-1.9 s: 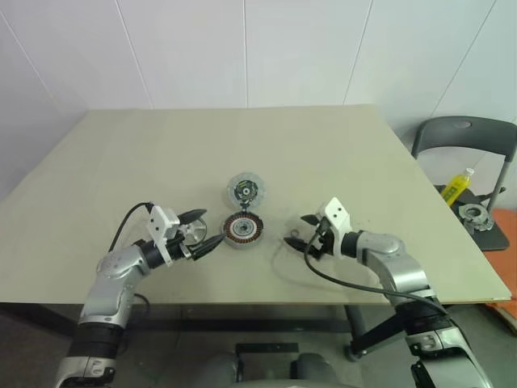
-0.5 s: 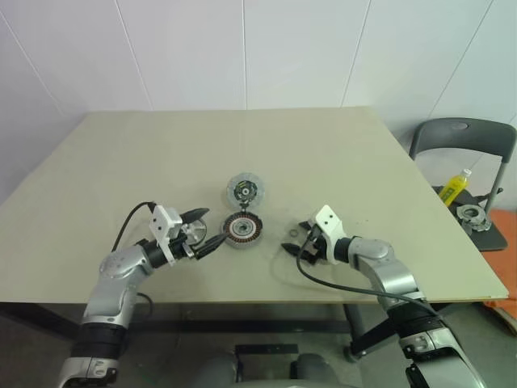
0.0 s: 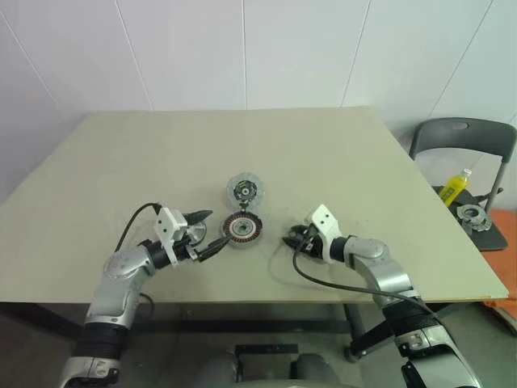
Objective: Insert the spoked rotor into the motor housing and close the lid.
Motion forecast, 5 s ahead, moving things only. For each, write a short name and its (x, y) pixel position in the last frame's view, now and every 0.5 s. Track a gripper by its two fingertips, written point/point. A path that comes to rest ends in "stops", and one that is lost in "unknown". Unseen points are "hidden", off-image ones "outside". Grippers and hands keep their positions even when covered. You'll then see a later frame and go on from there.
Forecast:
small metal ring: (292, 234) (285, 224) (240, 213) hidden hidden hidden hidden hidden hidden hidden hidden
left gripper: (213, 212)/(231, 237) (204, 213)/(225, 236) (200, 223)/(221, 242) (200, 223)/(223, 242) (205, 226)/(226, 246) (207, 227)/(228, 247) stops
right gripper: (291, 229)/(282, 238) (285, 219)/(279, 226) (240, 210)/(235, 215) (240, 219)/(236, 225) stops

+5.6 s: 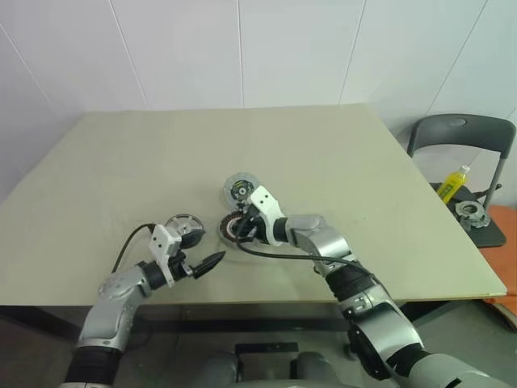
left gripper: (206, 231)/(226, 251) (207, 232)/(228, 251) (210, 231)/(230, 251) (211, 231)/(230, 252) (211, 232)/(231, 253) (212, 233)/(231, 254) (211, 233)/(230, 254) (211, 234)/(230, 255) (212, 235)/(230, 256) stops
right gripper: (239, 223)/(235, 229) (235, 224)/(231, 230) (240, 223)/(236, 229) (241, 223)/(237, 229) (240, 223)/(236, 229) (240, 223)/(236, 229) (239, 219)/(231, 231) (238, 216)/(226, 233) (239, 213)/(229, 224) (234, 217)/(231, 221) (233, 228)/(230, 232)

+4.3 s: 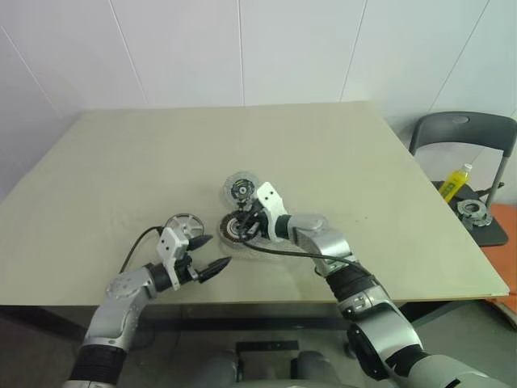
silver spoked rotor: (186, 230) (186, 230) (186, 230) (186, 230) (186, 230) (186, 230) (188, 227) (189, 225) (191, 221) (188, 183) (248, 201)
left gripper: (213, 236)/(232, 257) (214, 237)/(232, 258) (215, 238)/(233, 258) (205, 220)/(225, 237) (188, 215)/(199, 223) (172, 217)/(175, 224) (179, 213)/(180, 225) (185, 209)/(185, 226) (190, 217)/(190, 222) (183, 179)/(185, 187) (242, 196)/(242, 204)
right gripper: (234, 213)/(231, 217) (233, 224)/(230, 228) (229, 229)/(226, 233) (226, 208)/(225, 212) (230, 204)/(230, 208) (240, 214)/(240, 218) (260, 222)/(260, 226) (280, 231)/(280, 235) (286, 231)/(286, 234) (288, 231)/(288, 235) (291, 230)/(291, 234)

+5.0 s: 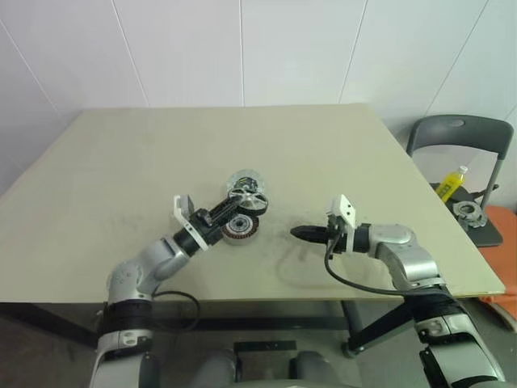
silver spoked rotor: (248, 201) (244, 208) (242, 213) (240, 214) stops
left gripper: (242, 196)/(242, 204) (238, 202)/(238, 210) (236, 208)/(236, 215) (234, 209)/(234, 217) (236, 210)/(236, 217) (240, 211)/(239, 218) (238, 211)/(237, 218) (237, 207)/(236, 222) (236, 201)/(236, 219) (238, 199)/(237, 214) (242, 199)/(239, 212)

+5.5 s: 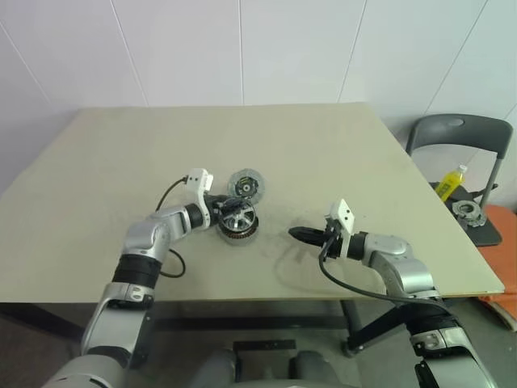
silver spoked rotor: (238, 216) (235, 216) (232, 217) (238, 222) (238, 223) (238, 223) (238, 225) stops
round lid with circuit board: (246, 187) (240, 186) (233, 186) (237, 188) (234, 188) (234, 188) (234, 191) stops
left gripper: (246, 200)/(241, 210) (241, 210)/(236, 218) (233, 220)/(229, 226) (227, 221)/(225, 226) (236, 205)/(234, 210) (245, 206)/(243, 210) (247, 219)/(245, 224) (242, 217)/(240, 221) (215, 217)/(215, 221) (197, 221)/(198, 225) (196, 222)/(197, 226)
right gripper: (288, 230)/(288, 233) (288, 230)/(288, 234) (287, 231)/(287, 235) (286, 232)/(286, 235) (284, 231)/(284, 235) (282, 228)/(282, 232) (282, 227)/(282, 231) (280, 227)/(280, 231) (262, 224)/(262, 228) (249, 222)/(252, 231) (246, 220)/(255, 235)

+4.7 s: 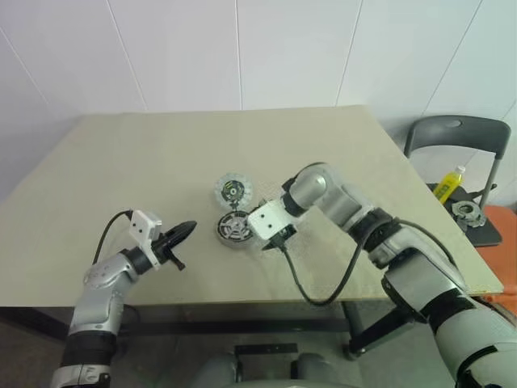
silver spoked rotor: (237, 226) (234, 227) (233, 227) (233, 226) (235, 225) (243, 221) (253, 222) (252, 228) (241, 230) (242, 227) (241, 226)
motor housing with copper coils: (236, 230) (233, 230) (232, 230) (232, 230) (235, 229) (243, 225) (253, 226) (252, 231) (241, 233) stops
round lid with circuit board: (233, 191) (230, 192) (229, 192) (230, 192) (234, 193) (256, 199) (267, 202) hidden hidden (274, 204) (273, 202)
right gripper: (248, 222)/(254, 234) (245, 218)/(255, 235) (243, 222)/(253, 236) (244, 226)/(250, 232) (247, 226)/(251, 231) (253, 225)/(257, 229) (259, 226)/(263, 231) (253, 230)/(256, 235) (242, 228)/(245, 234) (235, 215)/(238, 224) (221, 198)/(222, 212)

